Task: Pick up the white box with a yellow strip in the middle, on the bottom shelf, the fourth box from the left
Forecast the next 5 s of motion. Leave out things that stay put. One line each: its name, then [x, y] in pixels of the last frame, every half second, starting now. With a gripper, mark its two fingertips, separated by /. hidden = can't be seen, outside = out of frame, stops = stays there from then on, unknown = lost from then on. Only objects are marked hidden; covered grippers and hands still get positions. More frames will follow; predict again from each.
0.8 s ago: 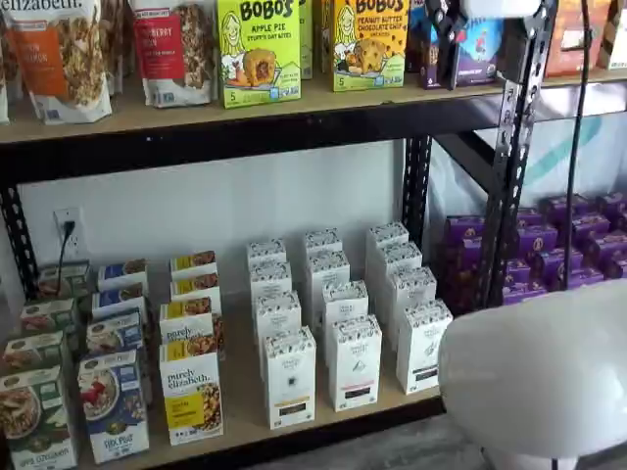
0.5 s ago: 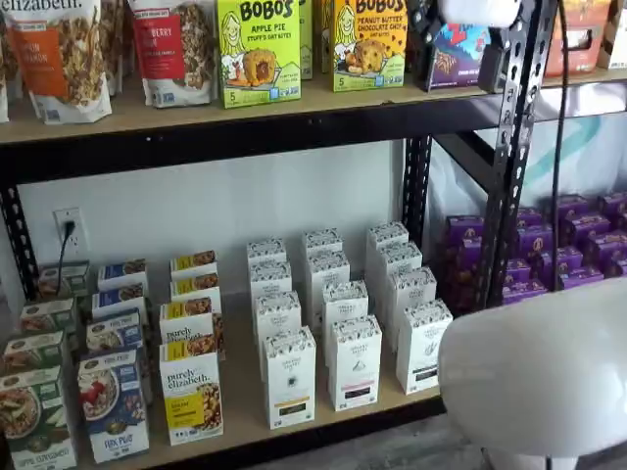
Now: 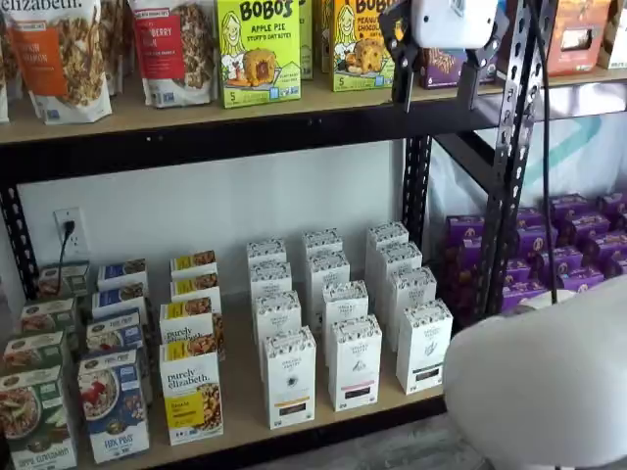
gripper: [404, 102]/[463, 101] [389, 129]/[447, 123] [374, 164]/[430, 156] [352, 194]/[405, 188] [340, 228]/[390, 219] [330, 256]/[378, 248] [330, 267]/[375, 255] [325, 279]/[368, 266] [315, 296]/[357, 287] [304, 309]/[344, 301] [297, 318]/[336, 309]

